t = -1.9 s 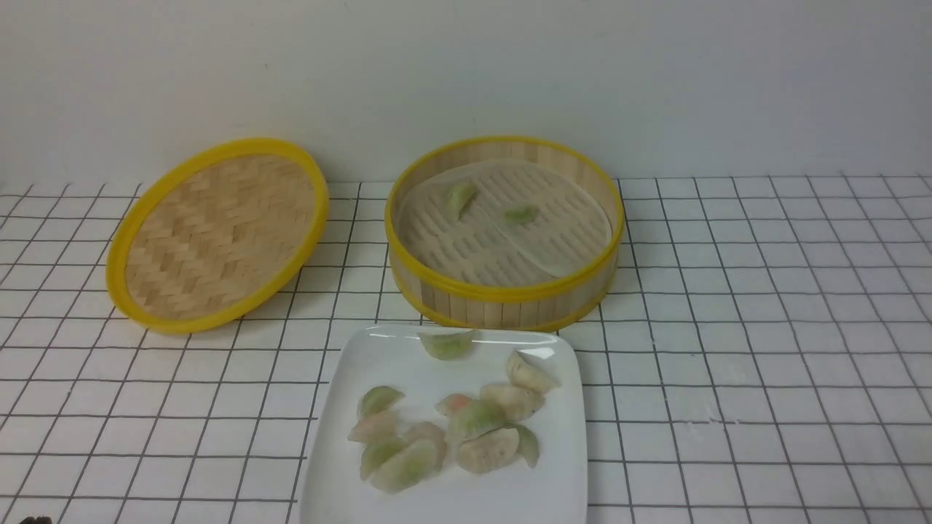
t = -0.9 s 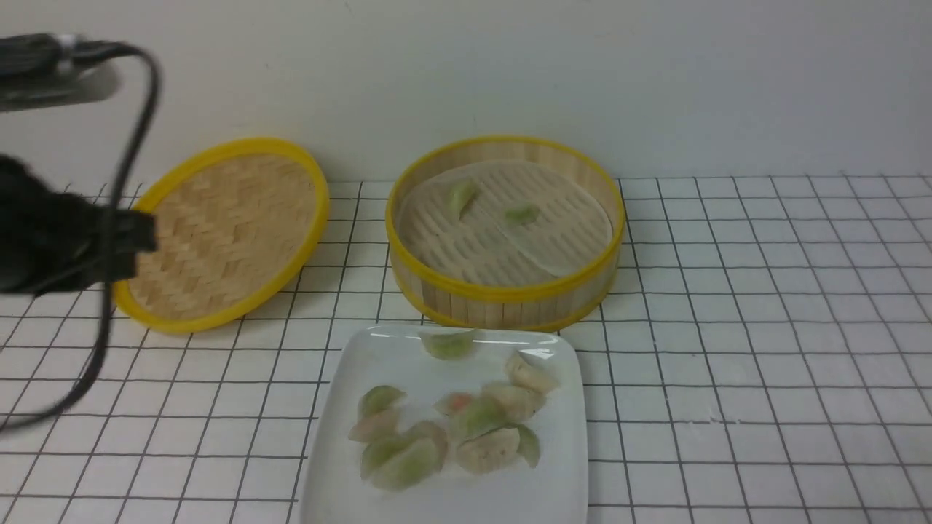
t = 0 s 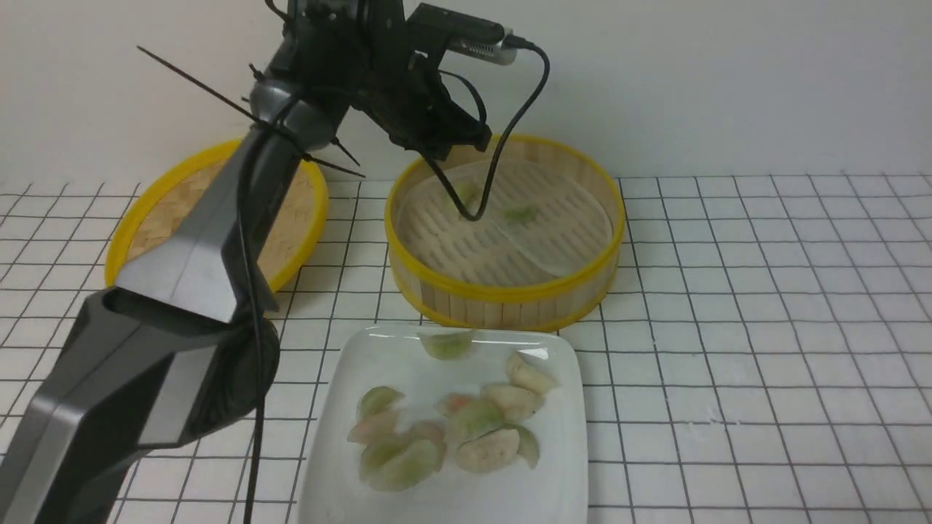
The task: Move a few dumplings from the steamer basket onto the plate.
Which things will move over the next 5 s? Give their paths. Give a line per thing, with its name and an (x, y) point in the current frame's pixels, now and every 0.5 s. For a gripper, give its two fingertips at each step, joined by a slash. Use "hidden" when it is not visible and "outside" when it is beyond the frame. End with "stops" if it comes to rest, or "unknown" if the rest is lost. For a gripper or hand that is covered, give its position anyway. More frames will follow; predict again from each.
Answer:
green dumpling: (462, 199) (452, 135) (442, 70) (410, 181) (376, 373) (387, 409) stops
robot's left gripper: (444, 151)/(445, 152) (436, 177)/(470, 191) (435, 136)/(452, 143) (338, 239)/(362, 246) (345, 372)/(372, 382) (343, 305)/(366, 314) (211, 254)/(211, 254) (187, 377)/(187, 377) (134, 453)/(134, 453) (96, 462)/(96, 462) (83, 457)/(83, 457)
robot's right gripper: outside outside outside outside outside outside outside (713, 91)/(713, 91) (537, 134)/(551, 129) (504, 212)/(544, 192) (510, 209)/(523, 201)

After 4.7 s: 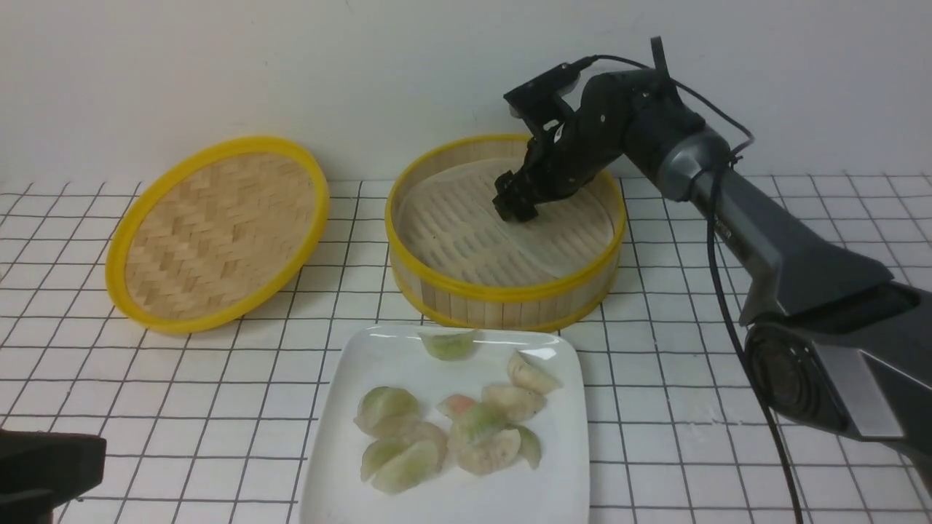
small green dumpling: hidden (545, 150) (556, 195) (525, 251) (482, 306) (440, 362) (431, 373) stops
robot's left gripper: (88, 459)/(88, 459) (82, 453)/(82, 453) (87, 410)/(87, 410) (65, 405)/(65, 405) (57, 402)/(57, 402) (57, 398)/(57, 398) outside outside (15, 481)/(15, 481) outside outside
robot's right gripper: (504, 211)/(540, 189) (523, 185)/(534, 179) (552, 131)/(567, 126) (436, 334)/(459, 323) (534, 217)/(540, 214) outside outside stops

